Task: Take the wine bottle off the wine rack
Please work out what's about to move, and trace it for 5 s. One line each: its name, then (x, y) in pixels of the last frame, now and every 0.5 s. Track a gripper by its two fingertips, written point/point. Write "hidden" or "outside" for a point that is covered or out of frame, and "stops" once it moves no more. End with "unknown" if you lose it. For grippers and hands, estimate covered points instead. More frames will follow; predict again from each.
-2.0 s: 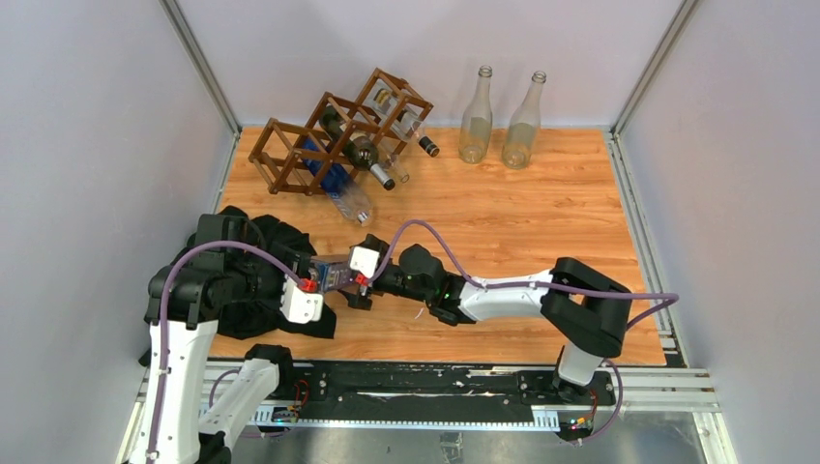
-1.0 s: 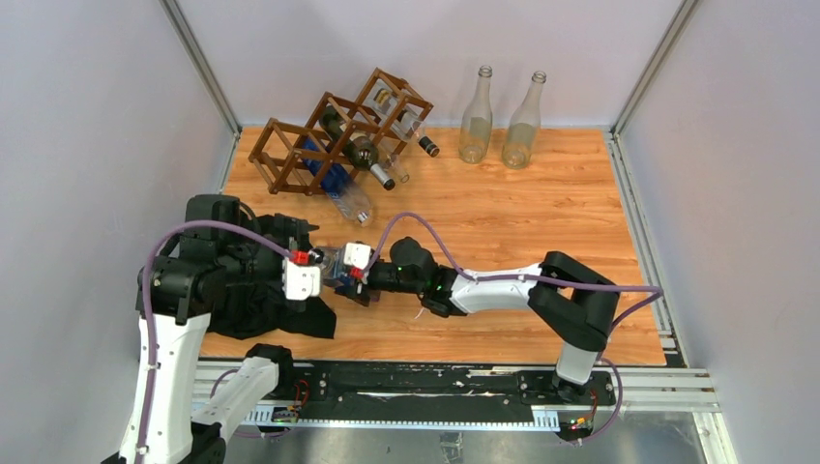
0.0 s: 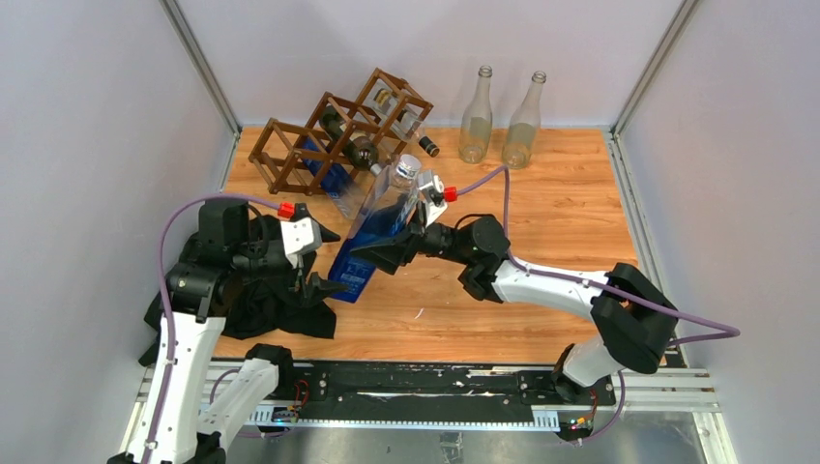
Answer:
blue square bottle: (373, 232) (364, 232) (365, 231) (364, 234) (414, 198) (473, 153) (470, 144) stops
robot's left gripper: (341, 239)/(351, 284) (352, 251)/(356, 281) (352, 252)/(356, 279) (351, 249)/(356, 285) (324, 190)/(348, 222) (304, 183)/(336, 210) (303, 180)/(336, 206) (306, 178)/(338, 203) (308, 177)/(340, 201) (300, 161)/(335, 186) (301, 158)/(336, 179)
robot's right gripper: (349, 249)/(351, 225) (338, 256)/(337, 228) (355, 232)/(354, 195) (352, 224)/(351, 197) (395, 172)/(412, 155) (461, 116)/(486, 111) (461, 109)/(485, 107) (451, 113)/(475, 112) (447, 107)/(480, 108) (468, 114)/(506, 117) (442, 154)/(477, 145)

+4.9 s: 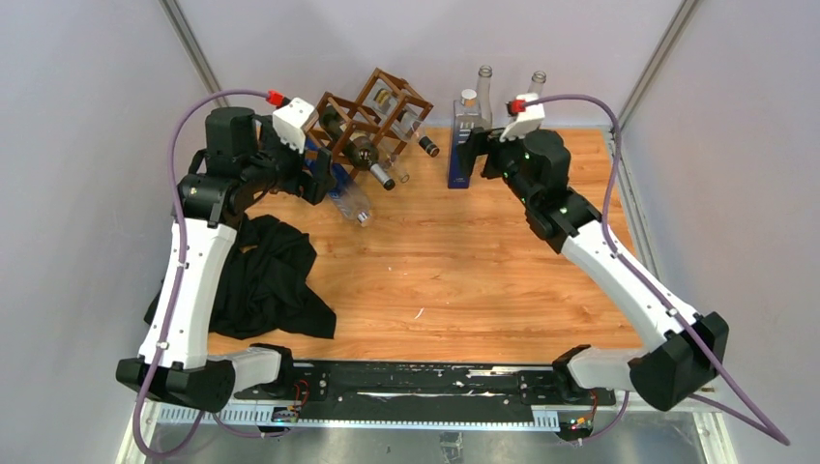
dark green wine bottle: (354, 144) (354, 144) (354, 144) (353, 144) (347, 145) (338, 150) (348, 165) (360, 187) (360, 209) (358, 231) (357, 255)
slim clear glass bottle: (382, 149) (382, 149) (382, 149) (382, 149) (378, 150) (369, 153) stops
robot's left gripper: (301, 158)/(336, 179) (301, 159)/(336, 181) (302, 161)/(337, 185) (302, 162)/(337, 185) (301, 165)/(336, 189) (301, 169)/(335, 193) (303, 176)/(336, 201) (310, 191)/(338, 219) (314, 194)/(333, 231) (340, 210)/(337, 252) (359, 235)/(343, 271)
robot's right gripper: (455, 147)/(492, 140) (382, 185)/(403, 174) (368, 182)/(386, 171) (365, 186)/(379, 179) (364, 181)/(373, 179) (348, 188)/(357, 186) (356, 206)/(365, 205) (368, 232)/(377, 231) (382, 248)/(390, 247) (384, 262)/(392, 260) (385, 299)/(393, 295)

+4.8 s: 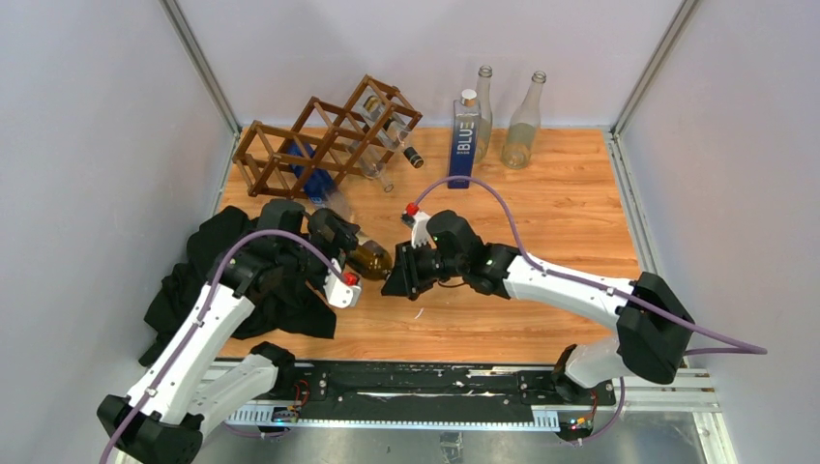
dark green wine bottle: (356, 250) (358, 260) (365, 257) (376, 223) (375, 218) (379, 217) (434, 192) (488, 167) (497, 151) stops
robot's left gripper: (358, 228)/(346, 266) (357, 242)/(340, 277) (357, 230)/(351, 264) (358, 215)/(369, 252) (361, 220)/(376, 254) (357, 217)/(377, 256) (343, 194)/(371, 224) (331, 197)/(362, 226) stops
robot's right gripper: (382, 291)/(389, 288) (384, 307)/(392, 301) (390, 302)/(411, 278) (403, 234)/(430, 213) (375, 201)/(393, 188) (374, 188)/(383, 182) (465, 154)/(477, 150) (495, 136)/(507, 134) (494, 117)/(506, 116) stops

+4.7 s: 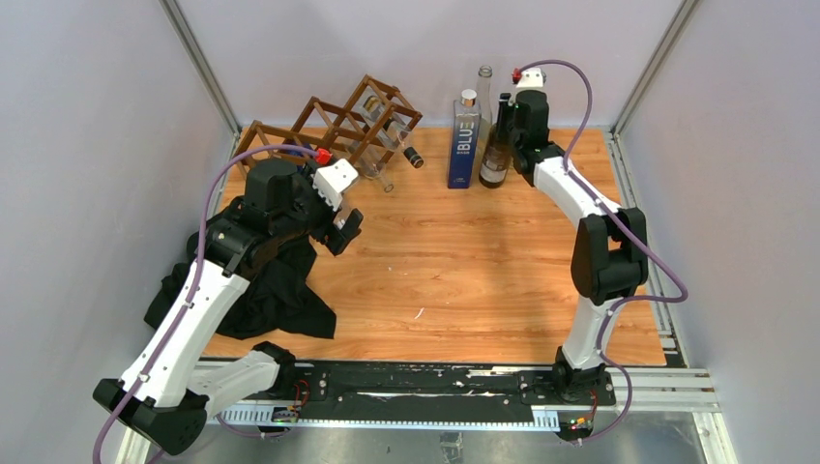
clear bottle with black cap: (387, 126) (387, 126) (387, 126) (387, 126) (387, 126) (387, 126) (387, 126) (389, 129) (394, 138) (400, 148) (409, 167)
robot's left gripper: (333, 197)/(361, 229) (334, 197)/(362, 230) (326, 189)/(357, 220) (320, 179)/(353, 209) (319, 182)/(349, 216) (321, 185)/(351, 219) (323, 185)/(352, 220) (325, 186)/(354, 221) (326, 187)/(355, 222) (329, 188)/(356, 224) (332, 193)/(355, 231)
robot's right gripper: (502, 116)/(513, 115) (492, 114)/(515, 113) (496, 91)/(534, 93) (427, 97)/(461, 91) (391, 152)/(417, 144) (394, 154)/(416, 147) (394, 154)/(414, 148) (396, 156)/(412, 151) (398, 160)/(408, 157) (408, 176)/(418, 173) (416, 202)/(426, 201)

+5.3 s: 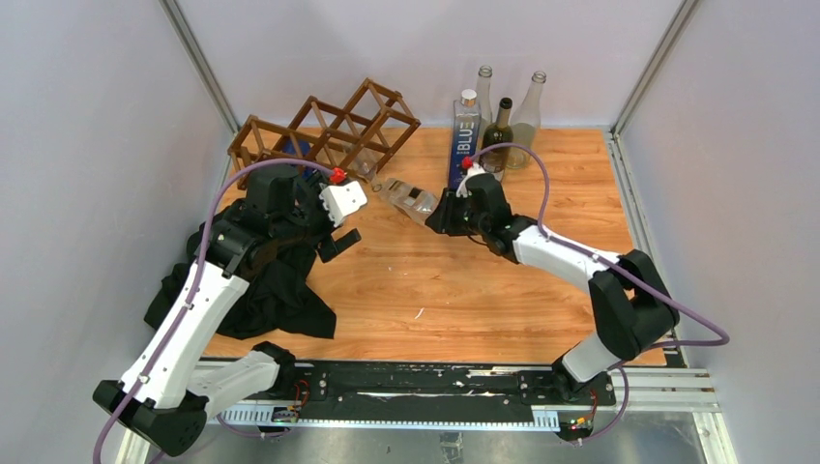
clear bottle with black cap: (414, 204) (422, 228) (425, 255) (407, 287) (391, 289) (381, 286) (387, 263) (392, 259) (412, 258) (469, 223) (517, 178)
robot's left gripper: (333, 198)/(354, 238) (337, 206)/(353, 247) (357, 234)/(362, 278) (369, 268)/(370, 310) (377, 271)/(379, 312) (378, 277)/(379, 306) (383, 254)/(391, 284) (391, 248)/(401, 277) (387, 240)/(404, 277) (361, 211)/(386, 235) (330, 189)/(359, 210)
robot's right gripper: (426, 221)/(435, 221) (438, 235)/(447, 235) (444, 276)/(453, 274) (425, 301)/(434, 296) (407, 302)/(415, 295) (398, 302)/(411, 291) (407, 264)/(436, 244) (393, 234)/(416, 217) (398, 224)/(407, 217) (466, 184)/(477, 181) (519, 127)/(532, 126)

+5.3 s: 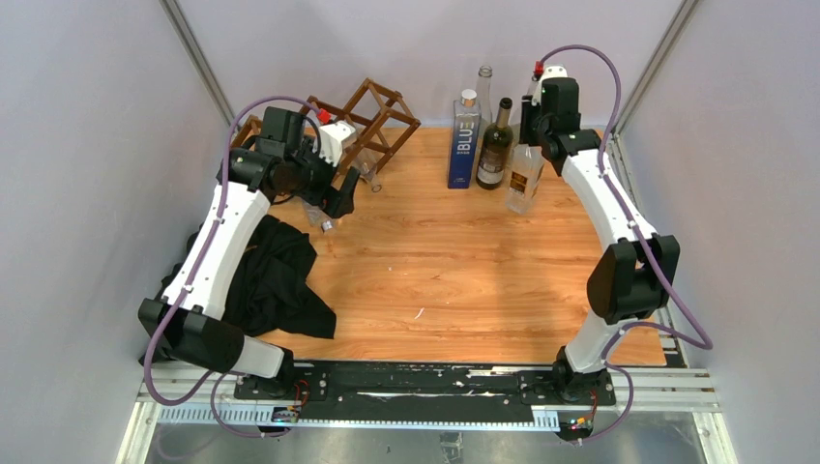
clear bottle with black cap: (525, 170) (540, 158) stops
robot's left gripper: (324, 186)/(353, 208) (322, 185)/(351, 208) (320, 185)/(349, 208) (310, 196)/(340, 220) (282, 197)/(314, 221) (265, 203)/(297, 218) (256, 207)/(290, 222) stops
robot's right gripper: (526, 129)/(537, 128) (546, 118)/(557, 119) (548, 117)/(559, 119) (542, 104)/(578, 111) (470, 134)/(511, 132) (347, 229)/(376, 213) (311, 218)/(338, 208) (309, 211)/(337, 205) (309, 203)/(337, 200) (307, 201)/(329, 200) (317, 208)/(336, 208)

